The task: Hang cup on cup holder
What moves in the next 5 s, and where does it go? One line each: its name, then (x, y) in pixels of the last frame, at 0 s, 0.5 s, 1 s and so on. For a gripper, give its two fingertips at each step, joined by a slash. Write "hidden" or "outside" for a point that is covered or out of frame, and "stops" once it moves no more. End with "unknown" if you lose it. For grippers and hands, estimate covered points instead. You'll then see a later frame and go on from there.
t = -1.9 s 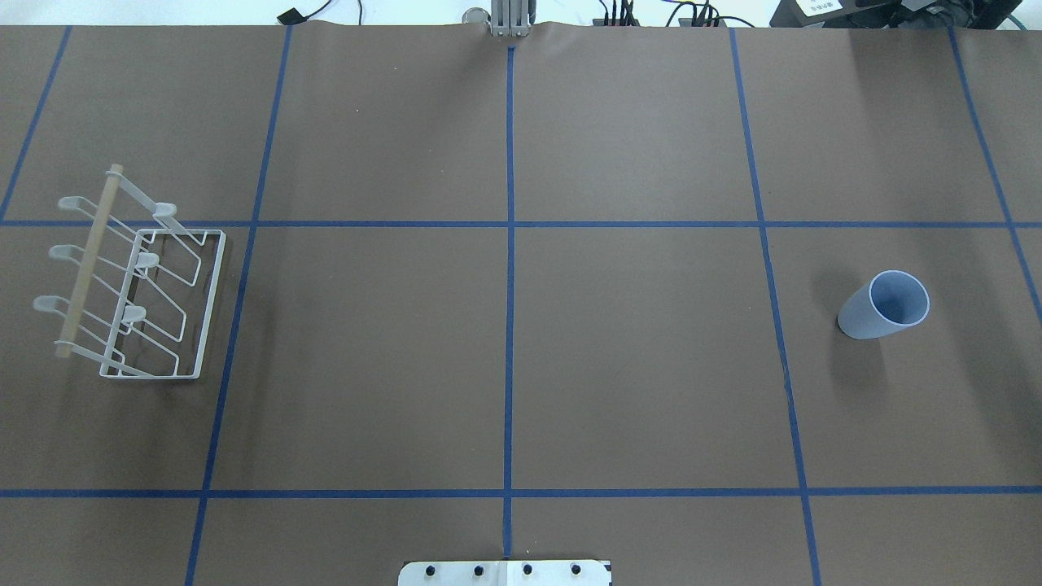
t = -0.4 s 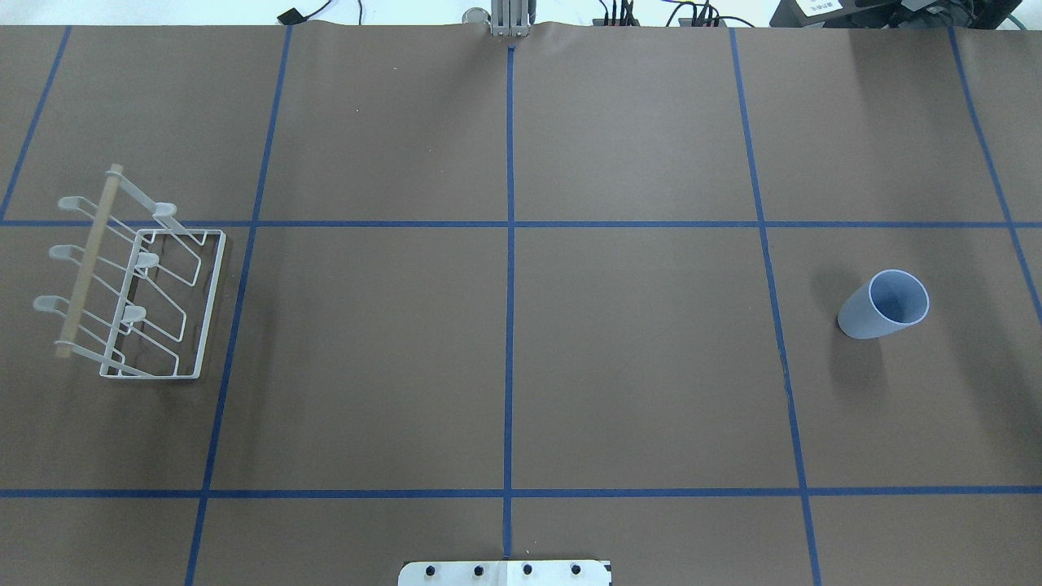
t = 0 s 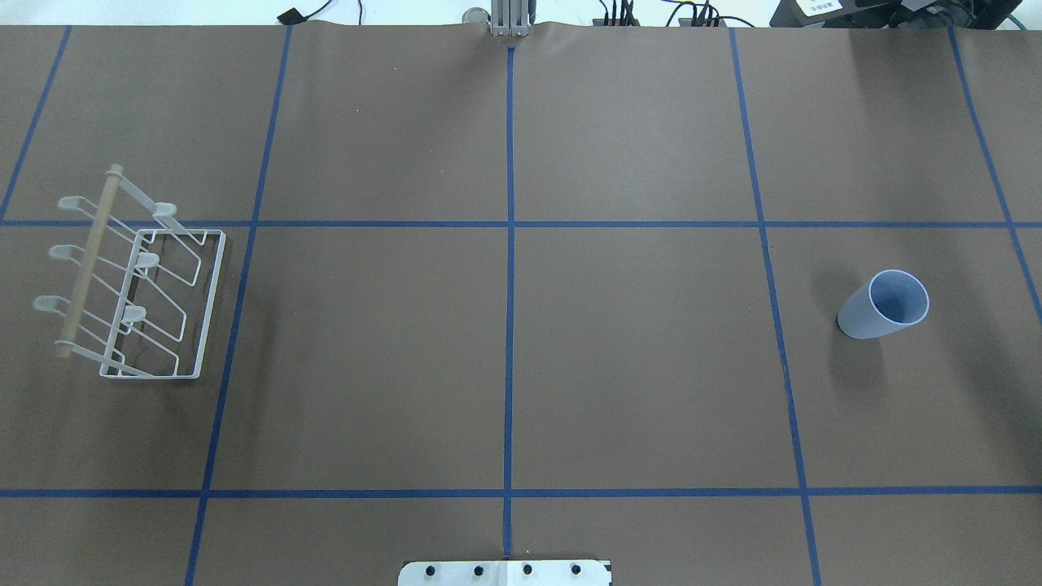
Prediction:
light blue cup: (882, 304) (882, 304) (882, 304) (882, 304) (882, 304) (882, 304) (882, 304) (882, 304) (882, 304) (878, 306) (814, 259)
robot's right gripper: outside outside (988, 173)/outside (942, 186)/(1002, 184) (909, 224)/(966, 218) (907, 264)/(961, 257) (893, 294)/(945, 285) (892, 305)/(942, 297) (899, 310)/(916, 307) (903, 305)/(906, 305) (824, 247)/(827, 247)

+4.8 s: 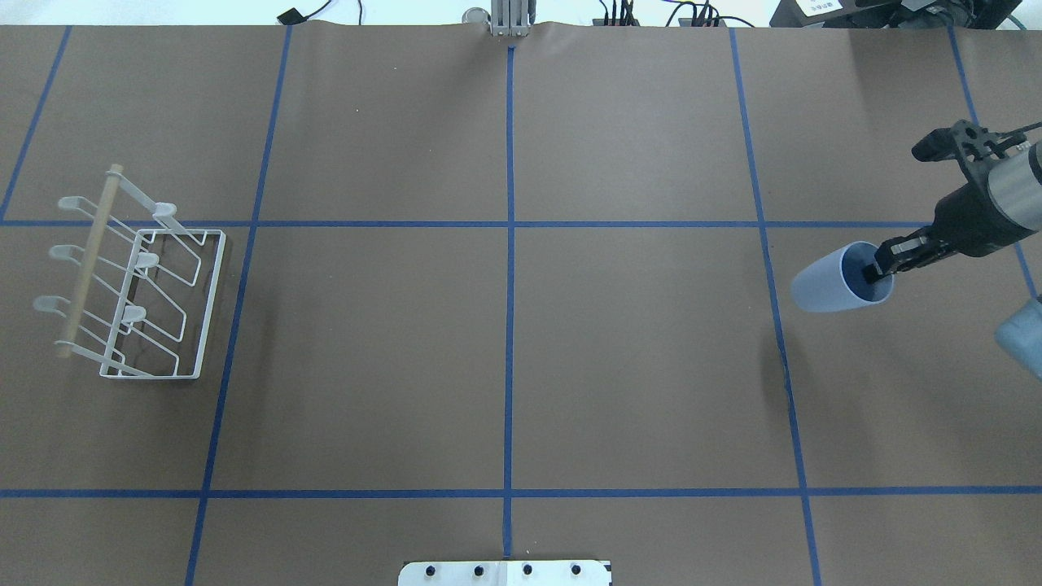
light blue cup: (842, 277) (769, 229) (699, 188) (662, 227) (589, 246) (576, 252) (572, 269) (569, 286) (566, 288) (565, 293) (564, 298)
robot's left gripper: outside outside/(34, 104) (81, 78)/(108, 45) (188, 109)/(191, 47) (388, 198)/(381, 108) (468, 259)/(447, 157) (475, 269)/(455, 169) (488, 296)/(473, 199) (504, 332)/(494, 239) (517, 345)/(507, 250) (518, 345)/(508, 251)
robot's right gripper: (864, 277)/(866, 276) (772, 212)/(775, 213) (720, 203)/(721, 205) (681, 241)/(682, 243) (607, 265)/(607, 267) (597, 270)/(597, 272) (597, 289)/(596, 291) (588, 305)/(587, 307) stops

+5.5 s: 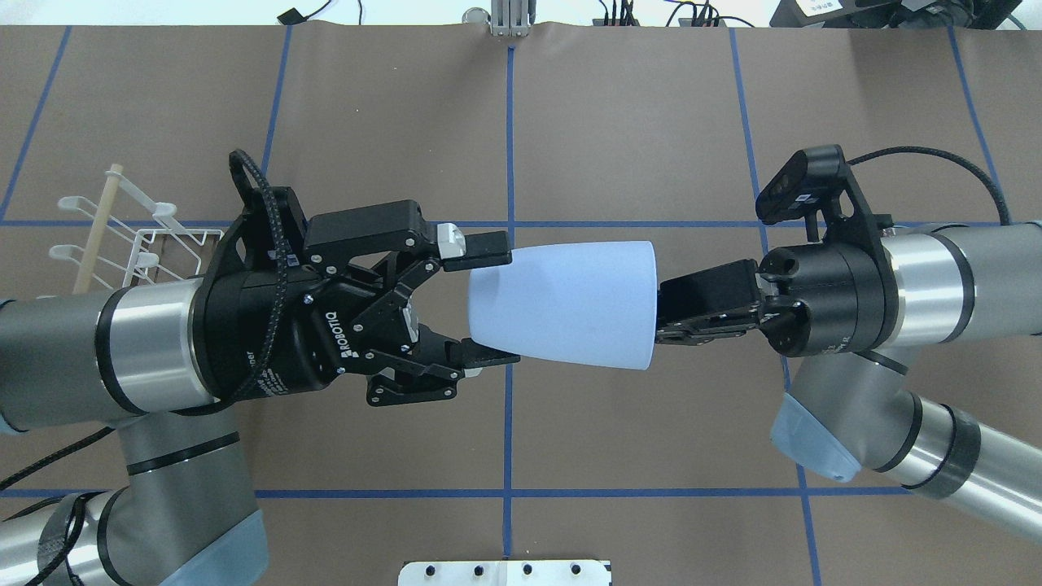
light blue cup: (563, 304) (570, 305) (569, 309) (562, 316) (529, 285) (468, 213) (397, 153) (294, 108) (177, 135) (141, 191) (145, 176)
robot's left gripper: (520, 343)/(511, 254) (523, 338)/(516, 260) (521, 338)/(515, 271) (518, 341)/(512, 274) (489, 320)/(483, 256) (430, 245)/(434, 199) (367, 167)/(391, 131) (250, 112)/(295, 88) (118, 122)/(180, 117) (92, 179)/(156, 180) (108, 155)/(169, 153)
robot's right gripper: (585, 320)/(584, 321) (585, 324)/(584, 326) (589, 316)/(584, 330) (641, 294)/(625, 333) (757, 202)/(739, 244) (868, 89)/(876, 122) (973, 7)/(1019, 26) outside outside outside outside

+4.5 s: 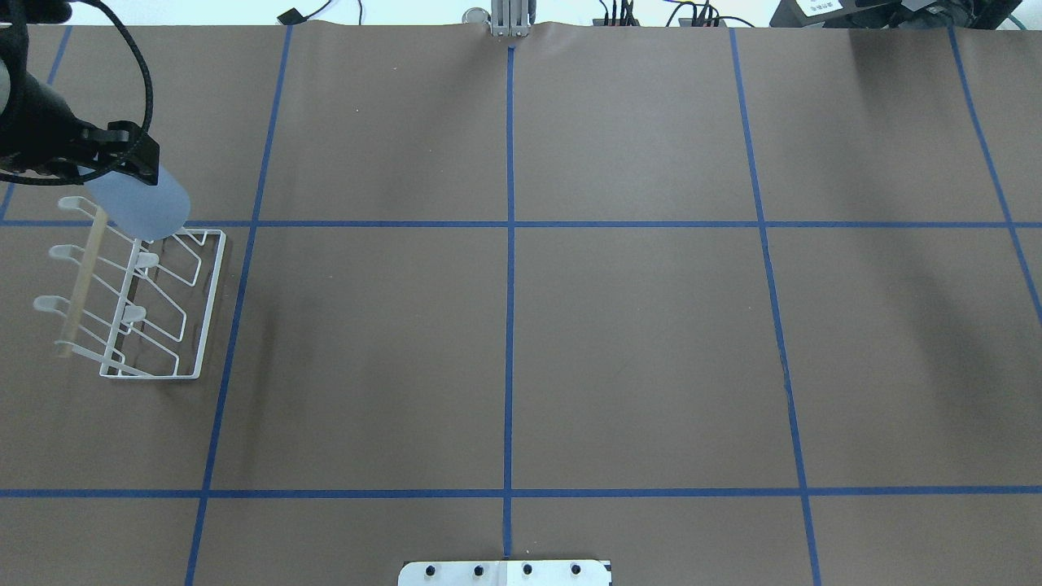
light blue cup: (138, 195) (145, 174) (154, 167) (161, 169) (159, 175) (155, 185) (168, 201) (180, 218) (187, 227) stops
robot's left gripper: (94, 179)/(158, 180) (108, 152)/(168, 151) (117, 141)/(174, 141) (125, 149)/(180, 148) (121, 156)/(176, 154) (117, 163)/(171, 162) (117, 175)/(171, 173) (111, 177)/(178, 175) (73, 170)/(144, 172) outside/(33, 136) outside

